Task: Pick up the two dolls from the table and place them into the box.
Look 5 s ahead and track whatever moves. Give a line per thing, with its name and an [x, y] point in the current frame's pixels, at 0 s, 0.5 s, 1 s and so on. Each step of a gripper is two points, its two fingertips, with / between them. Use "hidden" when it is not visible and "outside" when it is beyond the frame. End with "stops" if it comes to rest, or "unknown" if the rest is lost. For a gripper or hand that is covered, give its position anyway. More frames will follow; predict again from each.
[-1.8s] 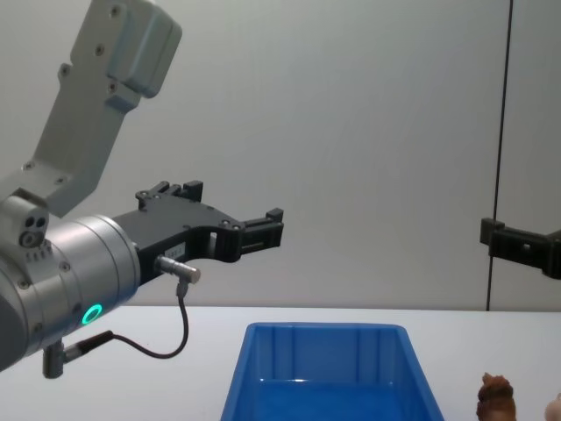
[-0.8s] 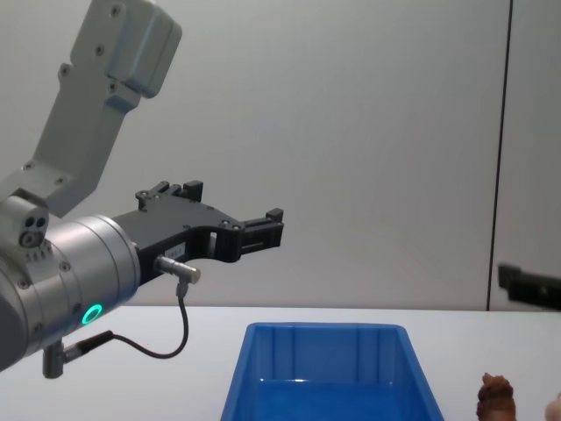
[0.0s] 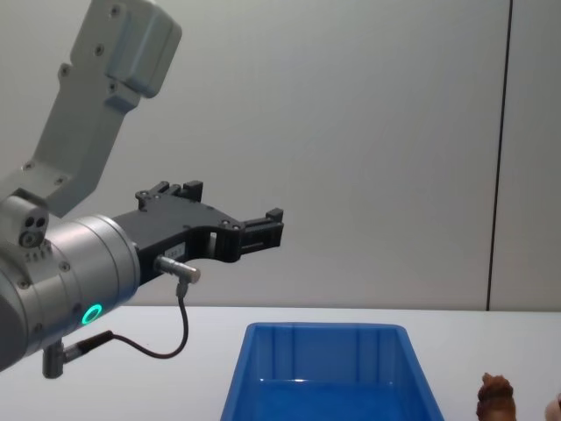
pink pig figurine: [556, 410] [556, 410] [556, 410] [550, 371] [537, 327] [472, 298] [400, 369] [364, 419] [349, 419] [334, 419] [331, 419]
right gripper: outside outside outside outside [529, 354]/[555, 339] [463, 325]/[495, 310] [386, 356]/[424, 329] [375, 377]/[422, 343] [407, 376]/[461, 342] [439, 375]/[500, 341] [453, 395]/[516, 363]

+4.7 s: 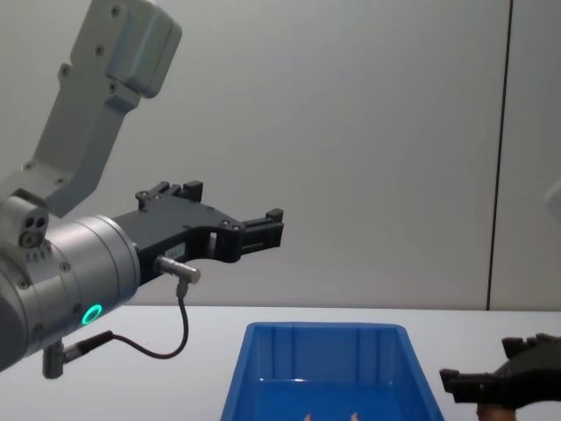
pink pig figurine: [331, 419] [331, 419] [331, 419] [331, 419] [331, 419] [324, 419] [315, 419] [306, 419] stops
brown lion figurine: [496, 404] [496, 404] [496, 402] [495, 391] [476, 336] [444, 341] [409, 363] [374, 385] stops
left gripper: [195, 190]/[276, 218] [195, 190]/[276, 218] [195, 190]/[276, 218] [195, 190]/[276, 218] [195, 190]/[276, 218] [195, 190]/[276, 218] [195, 190]/[276, 218] [195, 190]/[276, 218] [193, 194]/[274, 223] [170, 224]/[252, 253] [133, 287]/[216, 313]
right gripper: [448, 380]/[511, 347] [456, 403]/[517, 373] [464, 408]/[516, 387] [471, 379]/[510, 365] [454, 310]/[491, 298] [431, 298]/[475, 282] [409, 302]/[462, 282] [386, 307]/[448, 282] [440, 303]/[501, 277] [464, 304]/[524, 277] [470, 304]/[530, 277]

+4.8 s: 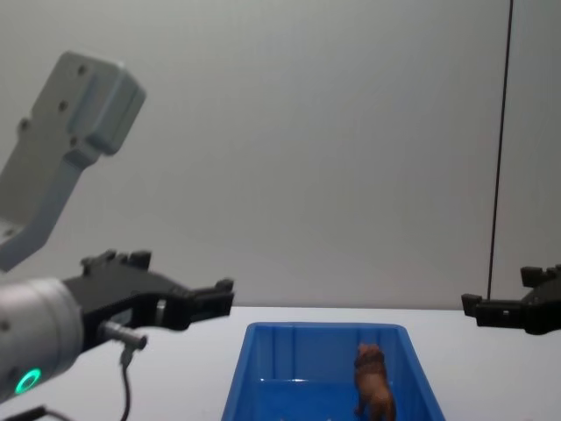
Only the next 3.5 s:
small blue toy: hidden hidden hidden hidden hidden [147, 413] [162, 377] [227, 315]
left gripper: [143, 261]/[226, 289] [118, 327]/[200, 349] [93, 393]/[174, 409] outside outside outside [150, 368]/[179, 382] [210, 312]/[241, 326]

